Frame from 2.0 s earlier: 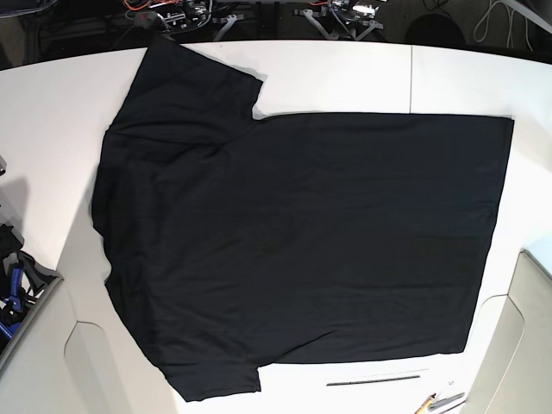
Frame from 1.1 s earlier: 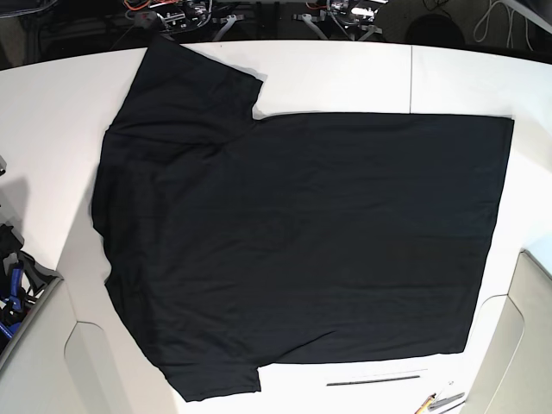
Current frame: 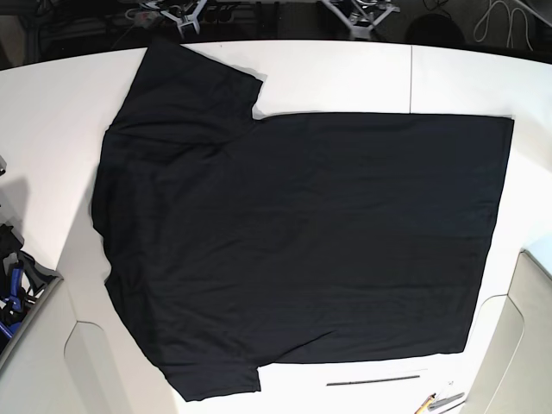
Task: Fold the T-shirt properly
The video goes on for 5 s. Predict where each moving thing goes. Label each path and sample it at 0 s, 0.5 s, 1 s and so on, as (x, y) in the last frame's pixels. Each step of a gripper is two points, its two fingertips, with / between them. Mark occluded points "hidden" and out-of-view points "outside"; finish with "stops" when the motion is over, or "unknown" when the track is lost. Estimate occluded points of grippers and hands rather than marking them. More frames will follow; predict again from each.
robot's left gripper: (339, 33)/(338, 32) outside outside (451, 27)/(450, 26) (446, 49)/(445, 48) (433, 65)/(432, 65) (444, 84)/(431, 78) (444, 84)/(431, 78) (447, 91)/(434, 86) (475, 138)/(456, 138) (548, 135)/(534, 142)
robot's right gripper: (197, 14)/(197, 14) outside outside (87, 25)/(86, 25) (81, 109)/(81, 109) (105, 128)/(93, 127) (66, 141)/(52, 133) (114, 149)/(101, 140) (120, 144)/(119, 143) stops

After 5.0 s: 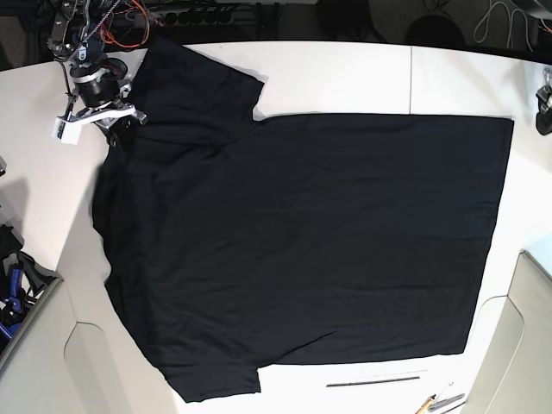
black T-shirt: (281, 230) (281, 230) (281, 230) (281, 230) (282, 217) (284, 186) (286, 176) (278, 200) (277, 212) (277, 216) (277, 218)
robot's left gripper: (548, 135)/(534, 142) (539, 129)/(529, 139) (502, 134)/(493, 142) (490, 134)/(486, 136) (493, 129)/(492, 129) (512, 95)/(511, 95) (525, 108)/(524, 109) (504, 158)/(503, 158) (511, 175)/(509, 175) (512, 184)/(510, 184) (513, 183)/(507, 183)
robot's right gripper: (120, 143)/(119, 143) (120, 143)/(119, 143) (120, 143)/(119, 143) (120, 143)/(119, 143) (108, 129)/(106, 128) (98, 78)/(96, 78) (91, 94)/(89, 94) (88, 152)/(87, 152) (97, 189)/(95, 189) (97, 211)/(95, 210) (107, 211)/(98, 208)

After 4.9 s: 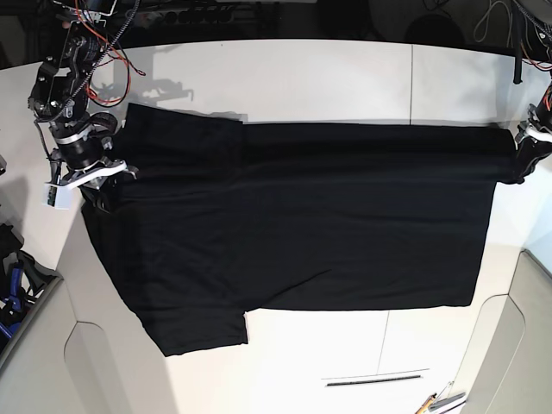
black T-shirt: (278, 217) (274, 218) (272, 219) (271, 220) (267, 222) (260, 223) (254, 223) (243, 223) stops
robot's right gripper: (103, 210)/(102, 209) (99, 224)/(81, 221) (93, 216)/(74, 214) (114, 229)/(97, 226) (111, 221)/(79, 218) (96, 231)/(63, 227) (117, 248)/(83, 252) (112, 228)/(80, 233) (80, 237)/(47, 239) (87, 218)/(53, 215) (101, 185)/(73, 182)

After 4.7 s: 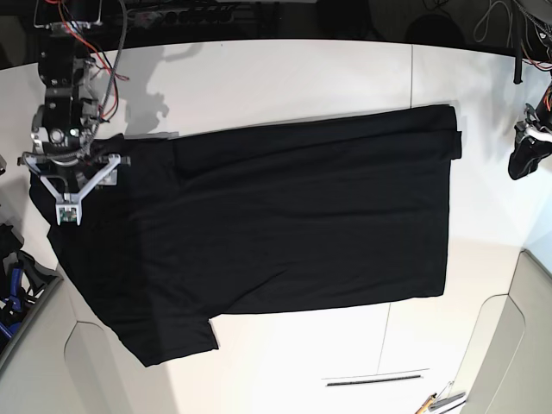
robot's left gripper: (514, 183)/(505, 183) (514, 183)/(505, 183) (515, 183)/(506, 184) (514, 183)/(505, 184) (514, 184)/(505, 185) (514, 184)/(505, 185) (514, 184)/(505, 185) (514, 184)/(505, 185) (484, 191)/(478, 191) (435, 170)/(435, 170) (414, 155)/(413, 155)
robot's right gripper: (89, 186)/(55, 184) (77, 199)/(54, 196) (58, 185)/(34, 179) (77, 160)/(59, 150) (87, 162)/(68, 153) (76, 197)/(76, 197) (94, 276)/(93, 276) (117, 278)/(94, 277) (69, 256)/(69, 256) (66, 239)/(66, 239) (78, 208)/(78, 208)

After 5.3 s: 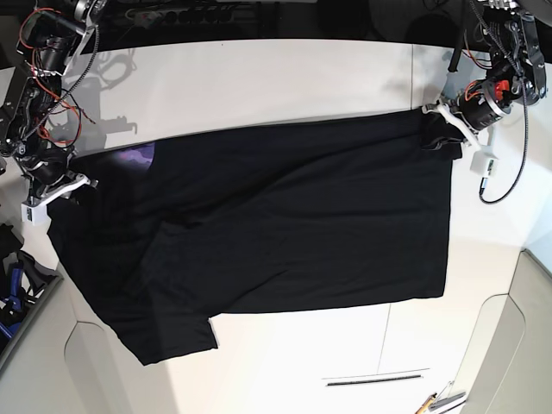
black T-shirt: (246, 224) (248, 213) (251, 201) (253, 194) (256, 188) (262, 173) (265, 163) stops
robot's left gripper: (415, 143)/(415, 143) (419, 122)/(418, 122) (440, 109)/(439, 109) (440, 109)/(440, 109) (442, 107)/(441, 107) (457, 96)/(456, 95) (462, 100)/(462, 100) (479, 118)/(472, 117) (481, 121)/(470, 118) (480, 121)/(470, 119) (494, 193)/(483, 191)
robot's right gripper: (85, 201)/(85, 200) (98, 161)/(98, 160) (95, 115)/(95, 115) (64, 167)/(63, 167) (72, 140)/(71, 140) (77, 98)/(76, 98) (78, 99)/(78, 99) (53, 202)/(35, 202) (60, 241)/(44, 236) (102, 232)/(97, 232) (101, 232)/(100, 232)

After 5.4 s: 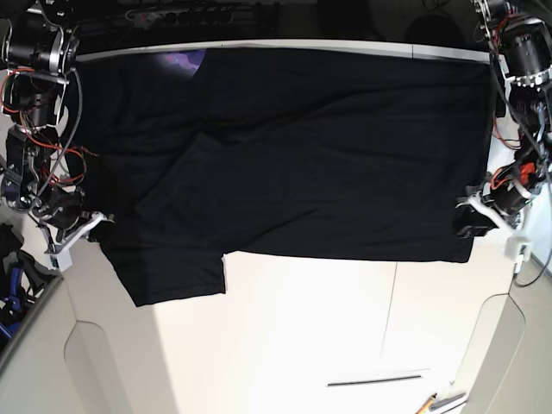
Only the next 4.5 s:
black T-shirt: (264, 160) (264, 160) (264, 160) (264, 160) (269, 147) (276, 131) (279, 117) (278, 111) stops
robot's left gripper: (461, 240)/(443, 237) (465, 265)/(448, 268) (478, 254)/(461, 258) (461, 259)/(446, 264) (464, 267)/(462, 268) (500, 223)/(499, 224) (498, 173)/(497, 174) (495, 162)/(494, 163) (498, 166)/(492, 167) (497, 167)/(492, 168)
robot's right gripper: (102, 233)/(101, 233) (102, 233)/(101, 233) (102, 233)/(101, 233) (103, 234)/(102, 233) (103, 234)/(101, 234) (88, 192)/(86, 192) (94, 144)/(92, 145) (87, 141)/(86, 141) (90, 143)/(78, 145) (60, 206)/(48, 208)

